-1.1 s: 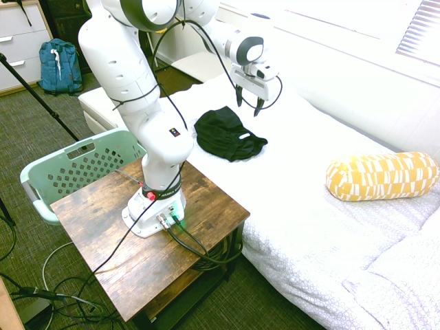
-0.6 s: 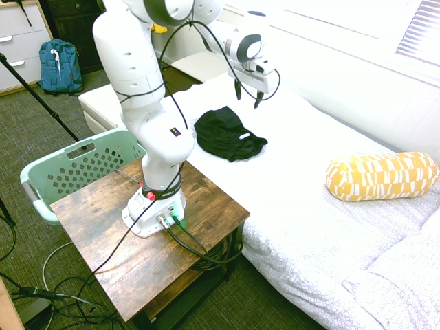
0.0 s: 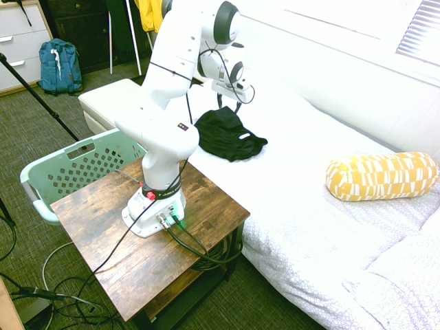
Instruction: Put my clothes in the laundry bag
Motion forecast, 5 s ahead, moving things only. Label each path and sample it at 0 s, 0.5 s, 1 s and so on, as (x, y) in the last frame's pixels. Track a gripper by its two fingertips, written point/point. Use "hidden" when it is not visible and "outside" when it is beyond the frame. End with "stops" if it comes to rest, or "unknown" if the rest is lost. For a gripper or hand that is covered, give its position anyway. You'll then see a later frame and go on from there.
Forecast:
black garment: (228, 135) (228, 136) (228, 136) (228, 137) (228, 137) (228, 137) (227, 135) (211, 122) (175, 110) (148, 127) (122, 143)
robot gripper: (221, 109)/(235, 114) (217, 119)/(231, 125) (212, 130)/(227, 136) (210, 139)/(223, 145) (213, 139)/(223, 143) (216, 139)/(222, 141) (218, 129)/(222, 131) (204, 96)/(208, 97) (170, 79)/(175, 79) (144, 96)/(149, 96) (118, 113)/(123, 112)

